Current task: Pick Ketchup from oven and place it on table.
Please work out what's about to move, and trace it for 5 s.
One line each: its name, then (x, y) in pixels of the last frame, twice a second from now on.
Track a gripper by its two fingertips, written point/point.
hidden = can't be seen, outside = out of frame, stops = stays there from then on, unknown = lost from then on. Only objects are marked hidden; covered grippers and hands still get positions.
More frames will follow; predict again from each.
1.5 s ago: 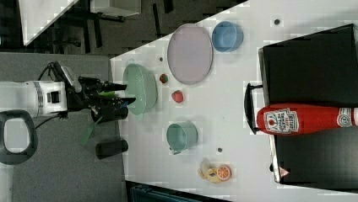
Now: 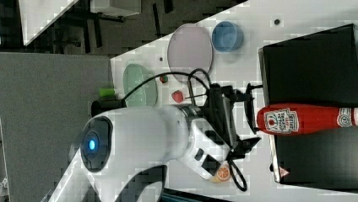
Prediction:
red ketchup bottle: (307, 119) (307, 119) (308, 116) (294, 110) (166, 90) (134, 91) (173, 102) (198, 104) (220, 105) stops
black robot gripper: (253, 98)/(261, 138) (283, 94)/(284, 134) (289, 96)/(289, 131) (273, 98)/(274, 126) (154, 85)/(163, 106) (126, 88)/(138, 105) (165, 97)/(176, 113) (189, 99)/(199, 116) (202, 96)/(213, 115) (163, 79)/(176, 99) (147, 81)/(160, 102)

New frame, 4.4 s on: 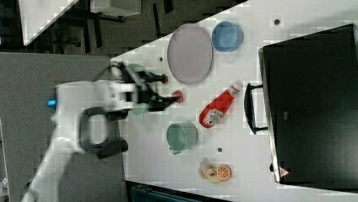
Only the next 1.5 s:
black robot gripper: (166, 78)/(179, 99) (150, 80)/(163, 102) (134, 83)/(147, 104) (119, 85)/(131, 107)

